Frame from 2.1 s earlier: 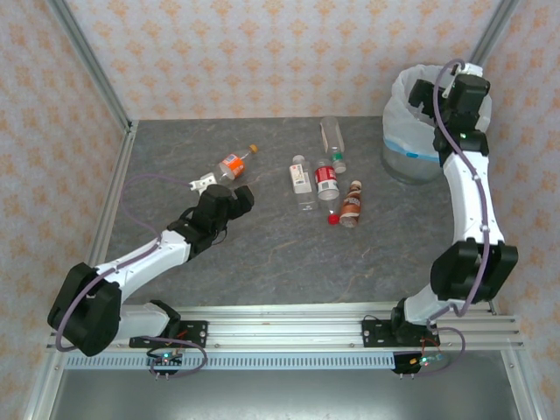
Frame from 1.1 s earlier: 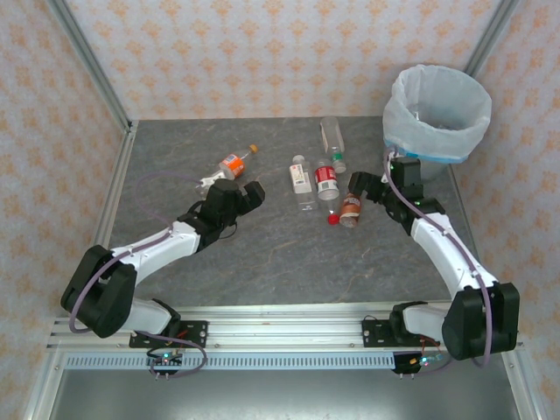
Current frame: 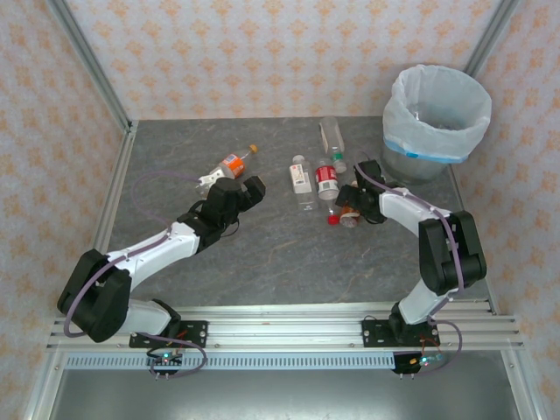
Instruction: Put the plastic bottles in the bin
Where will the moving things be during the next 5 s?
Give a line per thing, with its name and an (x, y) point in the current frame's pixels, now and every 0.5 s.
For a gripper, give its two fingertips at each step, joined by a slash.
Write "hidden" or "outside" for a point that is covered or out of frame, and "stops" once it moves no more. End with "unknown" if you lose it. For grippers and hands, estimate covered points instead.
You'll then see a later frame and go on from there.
brown coffee bottle: (351, 205) (353, 205) (358, 206) (362, 208) (365, 203) (366, 195) (368, 185) (370, 174) (378, 155) (398, 127) (419, 111)
robot's left gripper: (233, 198)/(257, 183) (235, 200)/(259, 186) (240, 202)/(264, 189) (247, 199)/(271, 187) (249, 202)/(273, 190) (251, 203)/(275, 191) (252, 203)/(276, 191) (249, 200)/(273, 188) (248, 201)/(272, 188) (250, 198)/(275, 186) (265, 196)/(291, 188)
robot's right gripper: (345, 201)/(372, 212) (345, 202)/(369, 208) (348, 209)/(370, 212) (352, 210)/(368, 212) (359, 209)/(374, 211) (357, 202)/(372, 204) (358, 184)/(373, 187) (358, 176)/(374, 179) (365, 154)/(381, 157) (384, 126)/(399, 131) (414, 102)/(430, 108)

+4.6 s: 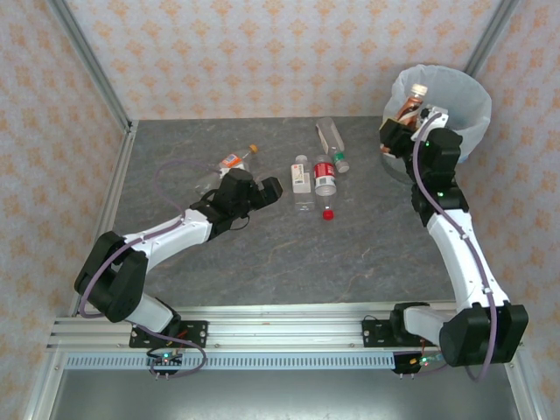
brown coffee bottle: (403, 121) (424, 108) (445, 96) (466, 92) (471, 93) (462, 100) (433, 125) (434, 128) hidden (435, 129) (435, 129)
robot's left gripper: (251, 197)/(276, 186) (269, 197)/(294, 189) (275, 200)/(300, 193) (275, 199)/(300, 194) (275, 199)/(300, 193) (275, 199)/(300, 193) (275, 199)/(300, 194) (271, 199)/(297, 193) (244, 191)/(273, 184) (210, 186)/(242, 179) (193, 178)/(226, 177)
robot's right gripper: (389, 120)/(405, 125) (419, 99)/(436, 104) (436, 94)/(454, 100) (455, 94)/(473, 100) (462, 97)/(480, 102) (461, 96)/(482, 102) (458, 93)/(488, 102) (460, 89)/(496, 103) (430, 101)/(464, 115) (374, 132)/(407, 133) (344, 165)/(372, 161)

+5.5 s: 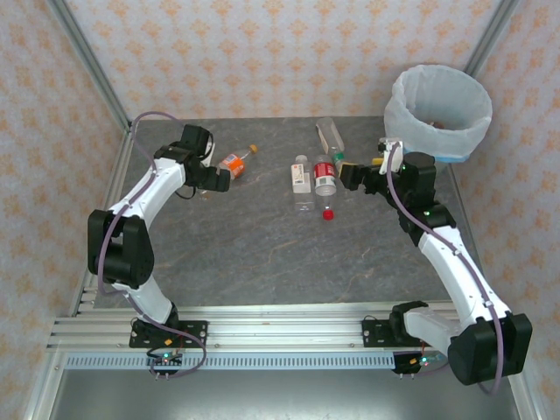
orange-label bottle: (226, 170) (226, 170) (228, 171) (228, 171) (235, 166) (241, 159) (258, 155) (289, 172) (302, 181) (315, 189) (323, 194)
robot's left gripper: (191, 180)/(222, 184) (193, 171)/(219, 184) (203, 181)/(225, 194) (203, 184)/(223, 196) (203, 184)/(220, 192) (219, 181)/(237, 188) (240, 180)/(259, 184) (277, 204)/(295, 210) (295, 209)/(311, 217) (302, 218)/(318, 229) (302, 219)/(318, 229)
robot's right gripper: (344, 165)/(373, 161) (346, 168)/(374, 164) (348, 166)/(377, 163) (349, 166)/(378, 163) (349, 166)/(379, 163) (355, 165)/(384, 168) (355, 162)/(382, 170) (348, 163)/(373, 171) (331, 161)/(348, 164) (327, 148)/(337, 151) (334, 151)/(338, 152)

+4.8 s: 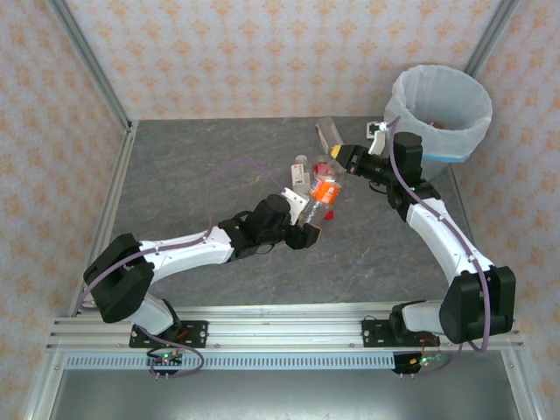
orange-label bottle: (323, 194) (326, 193) (333, 190) (341, 185) (370, 155) (414, 112) (443, 90) (442, 104) (432, 116) (431, 119) (426, 116)
robot's left gripper: (302, 218)/(318, 229) (299, 216)/(321, 230) (276, 204)/(305, 217) (239, 194)/(272, 194) (213, 206)/(245, 196) (209, 207)/(241, 196) (212, 209)/(243, 199) (213, 210)/(244, 199) (214, 211)/(245, 200) (215, 211)/(247, 201) (220, 214)/(251, 205)
robot's right gripper: (334, 151)/(336, 151) (337, 150)/(342, 152) (352, 148)/(357, 150) (360, 146)/(365, 149) (384, 115)/(391, 117) (444, 81)/(451, 86) (500, 69)/(505, 76) (488, 78)/(494, 85) (452, 81)/(469, 92) (435, 87)/(467, 103) (406, 72)/(435, 82)

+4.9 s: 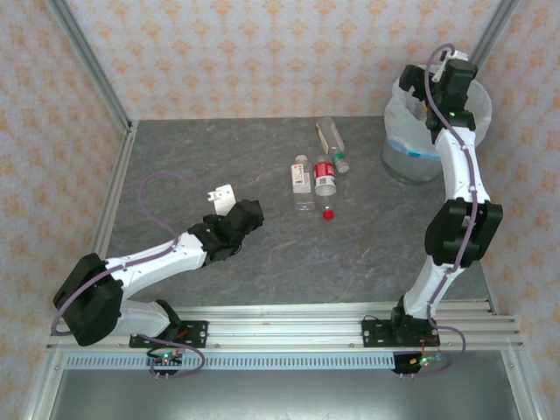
clear bottle with green neck band: (332, 143) (332, 143) (332, 143) (332, 143) (332, 143) (332, 142) (332, 141) (331, 139) (333, 148) (337, 153) (346, 145)
robot's left gripper: (220, 214)/(251, 205) (225, 213)/(256, 205) (233, 209)/(264, 202) (231, 208)/(262, 200) (228, 208)/(258, 198) (228, 208)/(258, 198) (227, 209)/(258, 199) (227, 209)/(258, 200) (227, 211)/(257, 201) (227, 211)/(257, 201) (231, 213)/(261, 204)
robot's right gripper: (410, 71)/(441, 82) (404, 76)/(436, 84) (355, 120)/(386, 120) (335, 153)/(362, 151) (346, 160)/(365, 156) (341, 164)/(356, 158) (332, 162)/(347, 157) (330, 161)/(344, 156) (333, 163)/(342, 159) (341, 180)/(350, 176) (347, 172)/(357, 169)

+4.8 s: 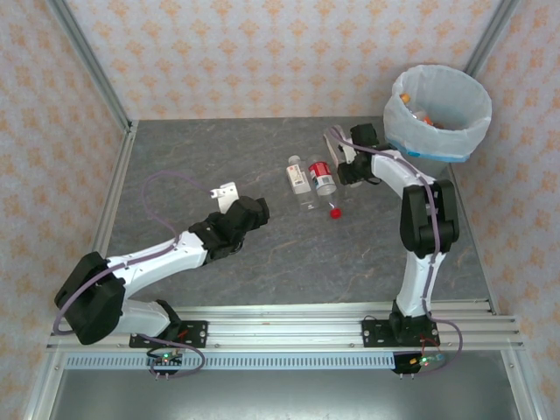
clear bottle with green neck band: (341, 154) (352, 131) (363, 108) (387, 84) (421, 68) (443, 75) (455, 95) (460, 106) (459, 110) (459, 115) (458, 116)
robot's left gripper: (228, 212)/(258, 203) (239, 208)/(269, 200) (245, 205)/(274, 198) (253, 200)/(281, 193) (258, 200)/(286, 195) (259, 200)/(288, 195) (260, 199)/(289, 194) (261, 200)/(289, 194) (259, 204)/(288, 199) (257, 207)/(286, 199) (257, 208)/(285, 198)
robot's right gripper: (344, 177)/(354, 174) (349, 163)/(360, 160) (354, 140)/(366, 137) (376, 111)/(389, 109) (413, 98)/(427, 97) (430, 98)/(443, 98) (445, 98)/(462, 97) (444, 93)/(480, 95) (424, 93)/(458, 106) (345, 131)/(374, 135) (323, 162)/(350, 164)

